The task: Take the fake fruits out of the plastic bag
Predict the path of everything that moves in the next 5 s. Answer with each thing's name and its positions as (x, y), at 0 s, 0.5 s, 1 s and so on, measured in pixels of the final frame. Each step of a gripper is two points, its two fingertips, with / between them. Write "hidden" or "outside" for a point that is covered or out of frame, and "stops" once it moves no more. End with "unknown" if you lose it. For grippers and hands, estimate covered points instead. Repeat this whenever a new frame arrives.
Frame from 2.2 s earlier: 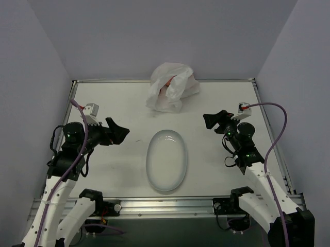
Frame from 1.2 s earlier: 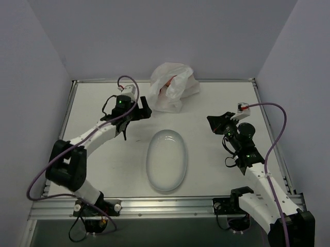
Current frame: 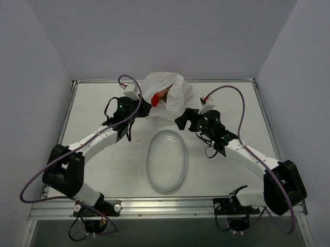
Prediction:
white plastic bag: (166, 96) (160, 102) (159, 108) (161, 109) (162, 107) (166, 106) stops
green lime: (167, 96) (165, 105) (167, 111) (172, 109) (171, 107) (171, 107) hidden hidden hidden hidden hidden
red pear-shaped fruit: (154, 100) (149, 109) (147, 118) (149, 118) stops
pink peach: (161, 93) (155, 100) (151, 108) hidden (157, 105) stops
red-orange mango: (170, 88) (170, 94) (167, 99) hidden (170, 98) hidden hidden hidden hidden hidden hidden
orange-red fruit slice: (163, 90) hidden (155, 100) hidden (152, 101) hidden hidden hidden hidden hidden hidden
robot's left gripper: (150, 105)/(150, 105) (143, 112)/(143, 112) (140, 124)/(140, 124) (142, 127)/(142, 127) (144, 119)/(144, 119) (143, 119)/(143, 119) (143, 120)/(143, 120) stops
robot's right gripper: (176, 120)/(189, 120) (174, 107)/(175, 107) (196, 97)/(196, 97) (194, 105)/(196, 105) (191, 100)/(207, 100) (171, 114)/(174, 113) (166, 109)/(179, 106) (164, 109)/(177, 105) (163, 105)/(176, 102) (165, 107)/(173, 105) (165, 117)/(174, 114)

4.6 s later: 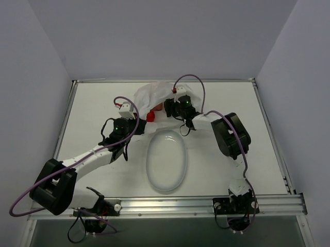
green lime: hidden hidden hidden (161, 147) hidden (160, 157) stops
red pear-shaped fruit: (150, 116) (150, 116) (149, 117) (149, 117) (149, 117) (149, 117) (149, 118) (149, 118) (149, 118) (159, 132) (174, 149)
robot's left gripper: (145, 121)/(145, 121) (145, 121)/(145, 121) (140, 127)/(140, 127) stops
robot's right gripper: (166, 109)/(174, 106) (164, 125)/(173, 122) (158, 151)/(167, 146) (156, 156)/(167, 151) (152, 141)/(166, 135) (152, 122)/(161, 119) (146, 115)/(159, 112) (141, 113)/(150, 111) (146, 116)/(154, 114) (158, 141)/(166, 137) (173, 147)/(181, 145)

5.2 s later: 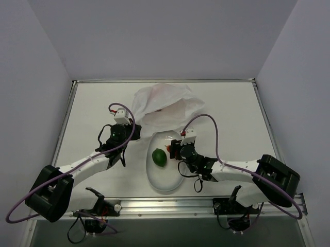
white plastic bag: (165, 108) (165, 108) (164, 109) (162, 108) (162, 108) (164, 109) (164, 109) (164, 110) (162, 111) (161, 112) (157, 110)
pink peach: (157, 105) (157, 105) hidden (156, 109) (156, 113) (154, 122) (153, 164) (158, 169) (161, 171) stops
robot's left gripper: (139, 126)/(139, 126) (140, 126)/(140, 126) (143, 124)/(143, 124) (145, 124)/(145, 124) (144, 124)/(144, 124) (140, 124)/(140, 124) (139, 124)/(139, 124) (139, 124)/(139, 124) (133, 128)/(133, 128) stops
robot's right gripper: (170, 147)/(179, 145) (158, 125)/(169, 123) (151, 117)/(165, 115) (148, 105)/(163, 104) (151, 108)/(160, 107) (150, 124)/(160, 121) (147, 168)/(157, 161) (150, 171)/(164, 163) (159, 126)/(160, 126) (144, 122)/(146, 121) (131, 113)/(144, 112)

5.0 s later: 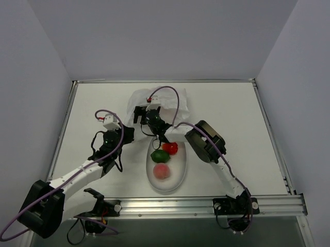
dark purple round fruit: hidden hidden hidden hidden hidden hidden hidden (159, 121) (162, 122) (175, 147) (174, 163)
robot's right gripper: (132, 113)/(145, 112) (131, 108)/(141, 108) (140, 116)/(148, 115) (143, 124)/(151, 123) (147, 122)/(156, 121) (149, 122)/(163, 120) (153, 117)/(167, 116) (153, 117)/(160, 117) (157, 114)/(164, 113) (172, 142)/(178, 140) (168, 157)/(179, 155)

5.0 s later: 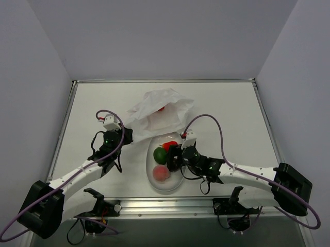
red-orange mango: (160, 107) (160, 107) hidden (159, 108) (158, 113) (152, 125) (152, 125) (152, 124) (152, 123) (152, 122) (151, 125)
robot's right gripper: (166, 156)/(178, 153) (162, 120)/(165, 119) (153, 112)/(166, 107) (152, 108)/(160, 105) (158, 114)/(161, 113) (159, 129)/(162, 127) (149, 123)/(157, 121) (146, 124)/(160, 124) (146, 119)/(160, 121) (151, 113)/(165, 115) (145, 119)/(158, 120)

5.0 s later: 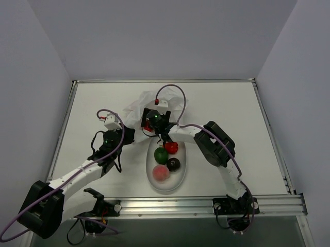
white plastic bag: (155, 112) (155, 112) (155, 112) (155, 112) (155, 112) (155, 112) (154, 111) (154, 111) (151, 110) (149, 110) (146, 106)
red-orange mango: (151, 125) (152, 124) (157, 124) (162, 144) (155, 146) (157, 145) (157, 145) stops
robot's right gripper: (145, 119)/(158, 120) (149, 117)/(158, 117) (154, 118)/(164, 117) (157, 135)/(166, 134) (152, 137)/(161, 138) (155, 135)/(167, 138) (155, 127)/(155, 127) (145, 114)/(148, 114) (134, 108)/(147, 112) (132, 104)/(145, 109) (131, 99)/(142, 104)

